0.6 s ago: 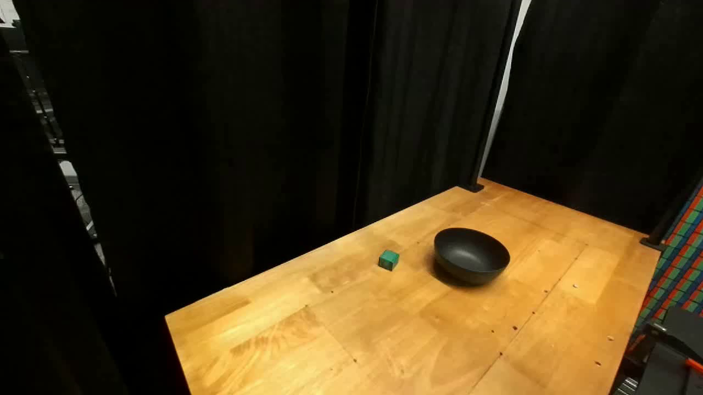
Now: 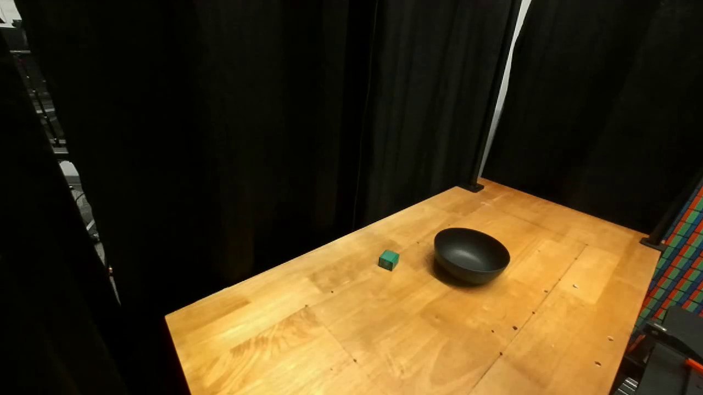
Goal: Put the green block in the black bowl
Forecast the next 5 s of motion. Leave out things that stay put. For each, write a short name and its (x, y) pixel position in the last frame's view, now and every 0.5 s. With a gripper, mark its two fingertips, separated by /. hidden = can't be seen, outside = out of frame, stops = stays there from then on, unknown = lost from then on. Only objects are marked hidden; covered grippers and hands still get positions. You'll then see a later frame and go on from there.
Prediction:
green block: (389, 260) (389, 260) (389, 260) (389, 260) (389, 260) (389, 260) (390, 259) (395, 257) (402, 255) (409, 252) (409, 252)
robot gripper: outside outside outside (396, 276)/(426, 264) (388, 268)/(417, 256) (381, 260)/(407, 248) (384, 263)/(399, 255) (386, 261)/(403, 253) (388, 258)/(411, 249) (390, 255)/(419, 244) (396, 257)/(423, 247)

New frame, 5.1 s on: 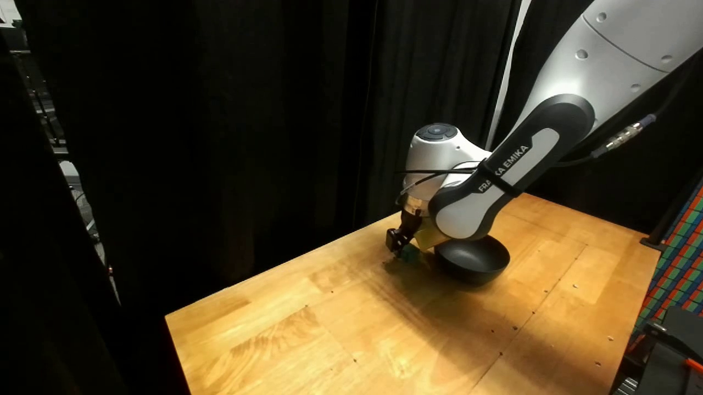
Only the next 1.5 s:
green block: (409, 252) (412, 251) (429, 225) (440, 206)
robot gripper: (398, 258)/(424, 248) (405, 256)/(419, 249) (422, 229)/(435, 223) (434, 211)/(447, 204)

